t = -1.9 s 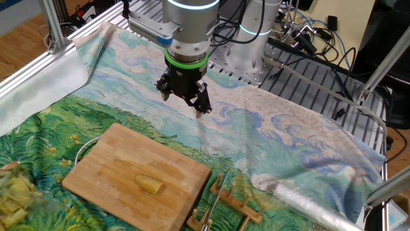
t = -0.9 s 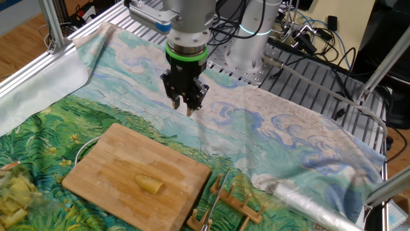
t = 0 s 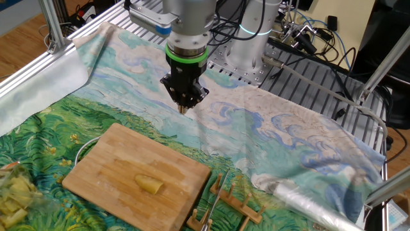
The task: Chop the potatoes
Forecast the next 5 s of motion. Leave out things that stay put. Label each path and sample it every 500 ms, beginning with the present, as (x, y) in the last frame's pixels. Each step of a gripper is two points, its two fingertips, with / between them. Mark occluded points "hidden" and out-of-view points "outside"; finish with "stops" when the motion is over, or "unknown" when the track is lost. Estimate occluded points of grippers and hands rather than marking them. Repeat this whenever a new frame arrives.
gripper: (184, 110)/(184, 110) (184, 111)/(184, 111) (184, 110)/(184, 110) (184, 110)/(184, 110) (184, 111)/(184, 111) (184, 122)/(184, 122) (188, 147)/(188, 147) (190, 155)/(190, 155) stops

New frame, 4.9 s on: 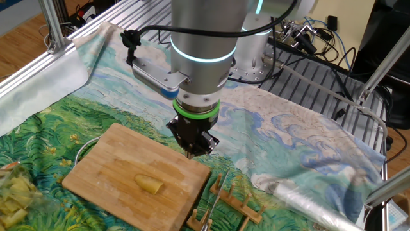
gripper: (191, 155)/(191, 155) (196, 160)/(187, 154) (206, 194)/(193, 184) (214, 204)/(201, 195) (218, 211)/(205, 201) (218, 212)/(204, 203) (216, 213)/(203, 204) stops

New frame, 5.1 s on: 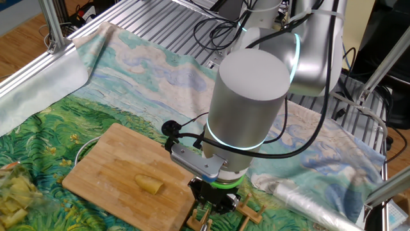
steel kitchen knife: (211, 210) (211, 210) (211, 210) (211, 211) (210, 211) (209, 211) (209, 209) (204, 206) (197, 199) (191, 194) (174, 195)
gripper: (214, 210)/(206, 206) (213, 210)/(206, 206) (214, 213)/(207, 209) (214, 216)/(208, 212) (214, 218)/(208, 214) (211, 217)/(210, 216) (211, 215)/(211, 215) (211, 206)/(210, 206) (208, 192)/(207, 191) (201, 188)/(200, 188) (184, 191)/(183, 190)

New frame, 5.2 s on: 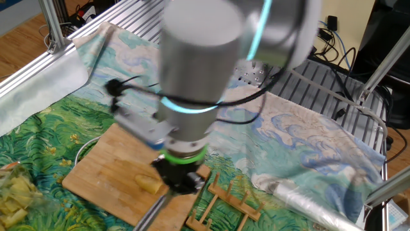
steel kitchen knife: (167, 196) (143, 196) (138, 195) (142, 193) (143, 189) (142, 189) (142, 188) (142, 188) (142, 188) (144, 190) (146, 193)
gripper: (173, 194)/(172, 194) (151, 197)/(150, 197) (145, 197)/(145, 197) (153, 193)/(152, 192) (152, 188)/(152, 187) (151, 186)/(151, 186) (152, 186)/(151, 186) (153, 187)/(152, 187) (153, 187)/(153, 187) (153, 187)/(153, 187) (156, 192)/(156, 191)

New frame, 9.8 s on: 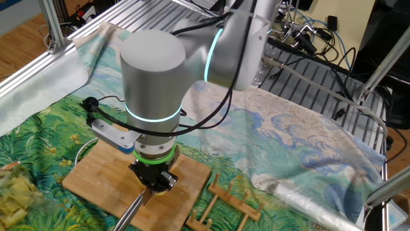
gripper: (155, 192)/(155, 191) (153, 187)/(153, 187) (151, 185)/(151, 185) (151, 184)/(150, 184) (150, 184)/(150, 184) (151, 190)/(151, 189) (152, 189)/(151, 189) (151, 192)/(151, 192) (151, 190)/(151, 190) (149, 187)/(149, 187) (148, 184)/(148, 183)

